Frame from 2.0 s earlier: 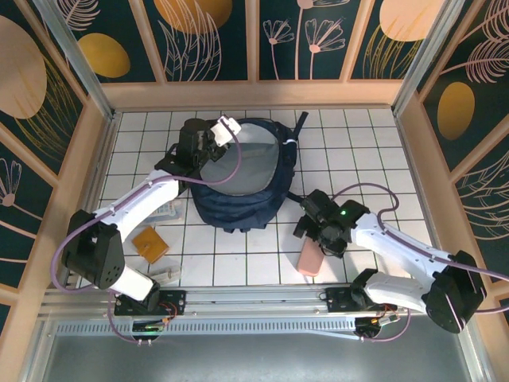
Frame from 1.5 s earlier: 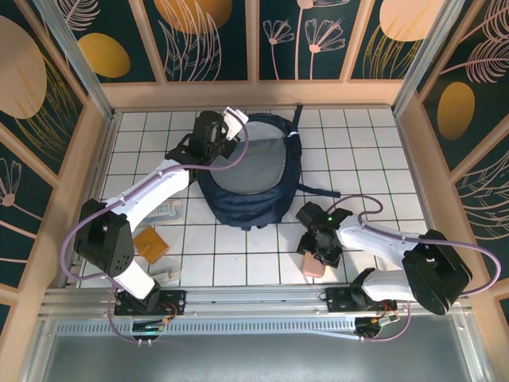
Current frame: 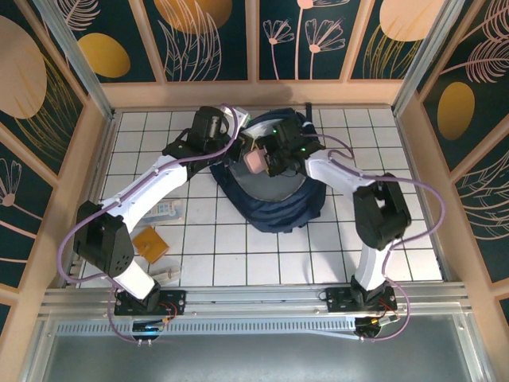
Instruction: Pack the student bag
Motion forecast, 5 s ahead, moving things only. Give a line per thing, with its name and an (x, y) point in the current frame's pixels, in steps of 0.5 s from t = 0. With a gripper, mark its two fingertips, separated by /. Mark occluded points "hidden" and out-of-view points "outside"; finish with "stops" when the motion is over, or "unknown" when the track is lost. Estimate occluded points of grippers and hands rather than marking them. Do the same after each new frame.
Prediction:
navy blue backpack: (269, 171) (266, 163) (265, 169) (266, 172) (265, 171) (261, 169) (256, 163) stops
pink rectangular case: (259, 160) (252, 150) (253, 147) (254, 146) hidden (264, 134) (261, 134) hidden hidden hidden hidden
robot's left gripper: (250, 139)/(252, 139) (248, 138)/(250, 139) (249, 135)/(251, 136) (249, 135)/(251, 136) (250, 137)/(251, 139) (243, 127)/(244, 128) (234, 115)/(236, 117) (234, 118)/(235, 120) (232, 121)/(234, 123) (234, 125)/(236, 126) (234, 126)/(235, 128)
robot's right gripper: (259, 148)/(266, 165) (250, 136)/(258, 154) (255, 134)/(261, 147) (258, 159)/(258, 159) (248, 143)/(248, 143) (250, 142)/(255, 147) (237, 209)/(243, 194) (192, 249)/(190, 226) (167, 247)/(166, 223) (167, 217)/(172, 194) (170, 224)/(174, 206)

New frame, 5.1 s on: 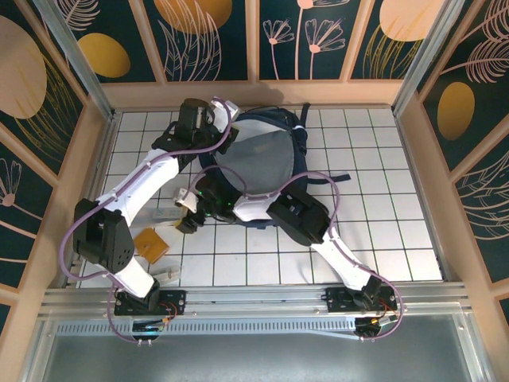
navy blue backpack: (254, 166) (256, 162) (256, 162) (255, 168) (251, 183) (254, 181) (255, 185) (260, 192) (262, 193) (265, 187) (268, 180)
clear plastic stationery case: (159, 216) (182, 227) (183, 221) (201, 210) (237, 179) (243, 167) (251, 158) (257, 170) (256, 170) (258, 164) (261, 157)
robot's left gripper: (233, 127)/(235, 129) (232, 132)/(234, 133) (232, 132)/(234, 133) (232, 132)/(234, 134) (231, 146)/(232, 148) (232, 144)/(233, 146) (233, 140)/(234, 142) (246, 144)/(247, 146) (248, 136)/(249, 138) (249, 133)/(251, 135) (248, 138)/(249, 140)
robot's right gripper: (177, 225)/(182, 208) (208, 241)/(211, 229) (205, 224)/(205, 224) (222, 225)/(222, 225) (268, 186)/(268, 186) (265, 173)/(265, 173) (273, 168)/(278, 159) (275, 184)/(281, 177) (268, 192)/(272, 193) (272, 189)/(275, 190) (282, 164)/(283, 164)

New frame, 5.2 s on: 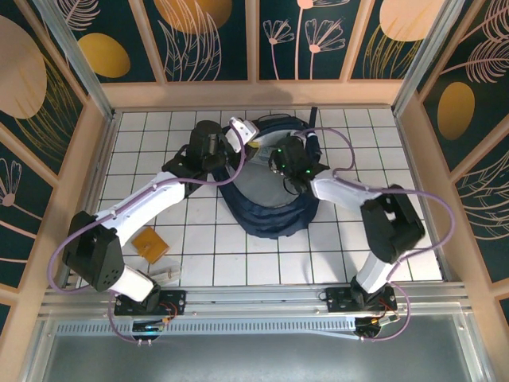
navy blue backpack: (270, 177) (268, 176) (269, 176) (270, 176) (270, 176) (273, 174) (285, 167) (296, 160) (303, 157) (300, 156) (284, 158)
robot's left gripper: (250, 137)/(256, 144) (233, 136)/(249, 159) (210, 173)/(221, 183) (208, 168)/(215, 184) (215, 165)/(219, 179) (219, 169)/(221, 180) (228, 162)/(230, 178) (258, 155)/(255, 172) (264, 154)/(260, 167) (268, 157)/(268, 157) (258, 171)/(258, 171)
robot's right gripper: (275, 157)/(280, 159) (296, 163)/(311, 159) (259, 131)/(287, 127) (226, 178)/(244, 177) (235, 183)/(248, 183) (247, 183)/(247, 183) (289, 161)/(289, 161) (291, 154)/(296, 150) (332, 136)/(343, 135) (325, 148)/(328, 150) (293, 182)/(299, 186)

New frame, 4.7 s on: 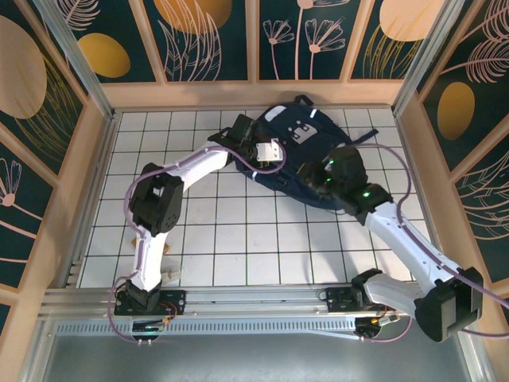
navy blue backpack: (297, 155) (275, 160) (268, 166) (269, 167) (268, 167) (264, 166) (260, 165) (255, 163) (252, 163) (251, 163) (252, 159)
robot's left gripper: (266, 158)/(266, 158) (254, 175)/(254, 175) (251, 183)/(251, 183) (254, 185)/(255, 185) (255, 184)/(255, 184) (256, 183)/(256, 184) (253, 184)/(254, 185) (223, 174)/(223, 174) (247, 163)/(247, 191) (261, 180)/(256, 202) (263, 183)/(263, 183)
robot's right gripper: (302, 171)/(307, 175) (290, 176)/(295, 179) (279, 167)/(286, 165) (264, 178)/(272, 176) (265, 175)/(269, 175) (277, 173)/(278, 173) (301, 168)/(301, 168) (310, 184)/(310, 184) (285, 196)/(294, 196) (279, 197)/(284, 196) (278, 192)/(285, 192)

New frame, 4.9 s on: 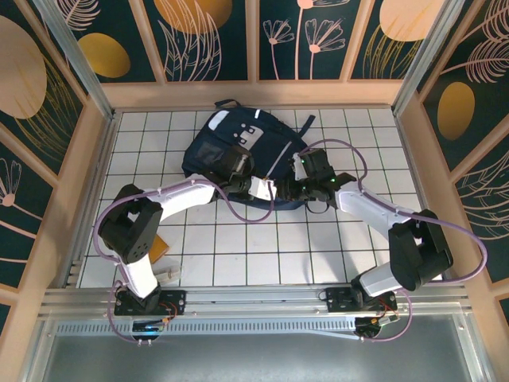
navy blue backpack: (252, 159) (252, 159) (247, 166) (241, 172) (237, 175) (235, 174) (233, 172) (272, 169) (274, 169) (276, 169) (265, 167)
robot's left gripper: (263, 183)/(263, 184) (263, 182)/(262, 182) (253, 176)/(252, 177) (238, 185)/(236, 203) (243, 187)/(244, 205) (239, 194)/(239, 196) (226, 187)/(227, 197) (214, 149)/(219, 169) (247, 175)/(245, 196) (252, 183)/(252, 183) (243, 178)/(243, 178)
robot's right gripper: (279, 192)/(285, 192) (280, 191)/(284, 191) (289, 181)/(289, 181) (278, 182)/(278, 182) (252, 187)/(252, 187) (288, 177)/(288, 177) (288, 177)/(288, 177) (263, 193)/(263, 193) (262, 192)/(262, 192) (271, 190)/(271, 190) (310, 177)/(310, 177)

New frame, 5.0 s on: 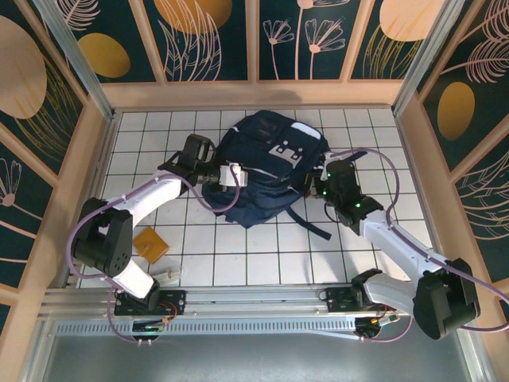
navy blue backpack: (265, 167) (261, 169) (261, 169) (260, 169) (260, 170) (261, 172) (261, 173) (262, 174) (258, 174) stops
robot's left gripper: (243, 178)/(243, 178) (239, 180)/(239, 181) (239, 181)/(239, 182) (238, 183)/(238, 183) (238, 183)/(238, 184) (240, 185)/(240, 185) (240, 185)/(240, 186) (239, 186)/(239, 187) (236, 187)/(236, 187) (235, 191)/(235, 192) (234, 179)/(234, 201)
robot's right gripper: (309, 177)/(309, 177) (297, 179)/(308, 179) (286, 200)/(294, 195) (289, 196)/(289, 196) (289, 201)/(294, 195) (286, 196)/(290, 188) (286, 203)/(289, 195) (282, 198)/(284, 195) (299, 179)/(299, 179) (295, 174)/(299, 173) (311, 153)/(319, 147)

